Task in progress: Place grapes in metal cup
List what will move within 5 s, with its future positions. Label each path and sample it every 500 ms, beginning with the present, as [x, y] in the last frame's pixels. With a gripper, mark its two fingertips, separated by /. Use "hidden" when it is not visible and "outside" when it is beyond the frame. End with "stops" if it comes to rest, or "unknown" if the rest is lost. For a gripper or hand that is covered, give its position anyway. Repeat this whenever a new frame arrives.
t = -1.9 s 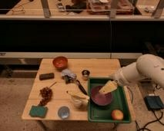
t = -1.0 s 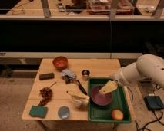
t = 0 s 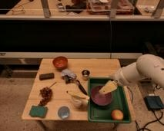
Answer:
robot's right gripper: [109, 78]/[102, 92] [109, 77]/[101, 91] [95, 60]/[86, 72] [80, 55]/[69, 66] [80, 55]/[70, 66] [67, 67]/[54, 81] [56, 79]/[42, 96] [58, 74]/[42, 90] [56, 69]/[41, 83] [54, 79]/[40, 91] [49, 85]/[36, 94]

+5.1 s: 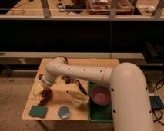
bunch of red grapes: [46, 96] [46, 97] [44, 98] [41, 100] [39, 98] [39, 89] [43, 80] [46, 76] [51, 73] [71, 70] [87, 67]
green sponge: [38, 112] [38, 112] [38, 112] [37, 114] stops
robot's right gripper: [49, 85]/[35, 95] [51, 88]/[37, 97] [50, 91]/[37, 99] [44, 94]/[39, 98] [42, 95]/[41, 96] [42, 86]/[41, 86] [49, 75]/[48, 76] [50, 74]/[50, 75] [56, 71]/[55, 71] [76, 67]/[76, 67] [93, 64]/[92, 64]

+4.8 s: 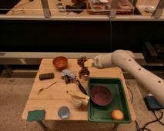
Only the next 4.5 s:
bunch of red grapes: [83, 67] [94, 67] [89, 66] [86, 68] [85, 69] [85, 70] [85, 71] [84, 72] [85, 73] [86, 74]
robot's right gripper: [87, 65]/[86, 65] [98, 65]/[97, 65] [93, 64]/[92, 64] [88, 65]/[87, 65] [89, 68]/[88, 67] [89, 70]/[88, 69] [90, 71]/[87, 69] [92, 73]/[84, 67] [92, 74]/[82, 67] [93, 69]/[83, 63]

